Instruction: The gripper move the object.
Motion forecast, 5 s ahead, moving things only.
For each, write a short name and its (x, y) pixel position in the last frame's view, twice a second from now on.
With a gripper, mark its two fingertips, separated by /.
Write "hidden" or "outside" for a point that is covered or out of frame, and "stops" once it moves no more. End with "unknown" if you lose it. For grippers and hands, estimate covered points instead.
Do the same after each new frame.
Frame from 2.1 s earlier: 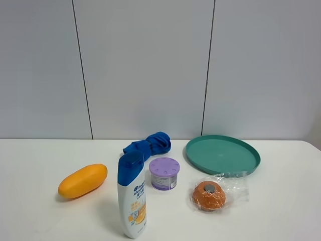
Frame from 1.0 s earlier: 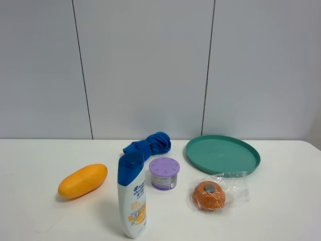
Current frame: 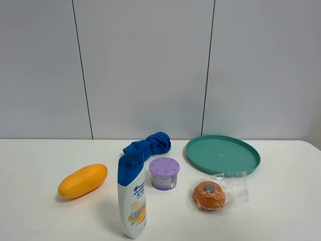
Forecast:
small purple-lidded container: (164, 174) (164, 174) (164, 174) (164, 174) (164, 174) (164, 174) (164, 163) (165, 146) (164, 110) (150, 77) (120, 96)
black robot gripper: outside outside outside (154, 143)/(193, 134) (148, 168)/(185, 156) (146, 177)/(181, 166) (146, 168)/(180, 158) (147, 151)/(179, 141) (146, 114)/(178, 106) (132, 80)/(162, 73) (108, 99)/(130, 93)

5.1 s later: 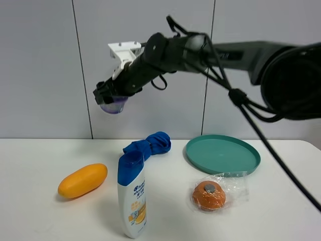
small purple-lidded container: (113, 101) (112, 124) (113, 130) (113, 136) (113, 138) (113, 140) (112, 145) stops
black robot gripper: (102, 103)/(122, 98) (103, 127)/(121, 121) (104, 134)/(122, 128) (104, 141)/(122, 134) (104, 143)/(122, 136) (104, 145)/(122, 139) (102, 144)/(123, 138) (93, 95)/(119, 88) outside outside outside

